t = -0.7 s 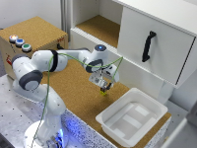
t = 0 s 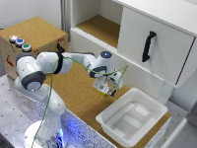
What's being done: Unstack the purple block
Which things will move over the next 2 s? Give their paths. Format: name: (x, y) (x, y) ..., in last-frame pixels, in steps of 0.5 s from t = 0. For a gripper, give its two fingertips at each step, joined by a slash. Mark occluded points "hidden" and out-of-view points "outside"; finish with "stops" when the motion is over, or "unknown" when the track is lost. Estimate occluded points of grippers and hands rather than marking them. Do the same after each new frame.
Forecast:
gripper: (114, 87)/(106, 83) (112, 89)/(110, 88) (112, 90)/(111, 90) (109, 87)/(109, 87) (98, 80)/(98, 80)

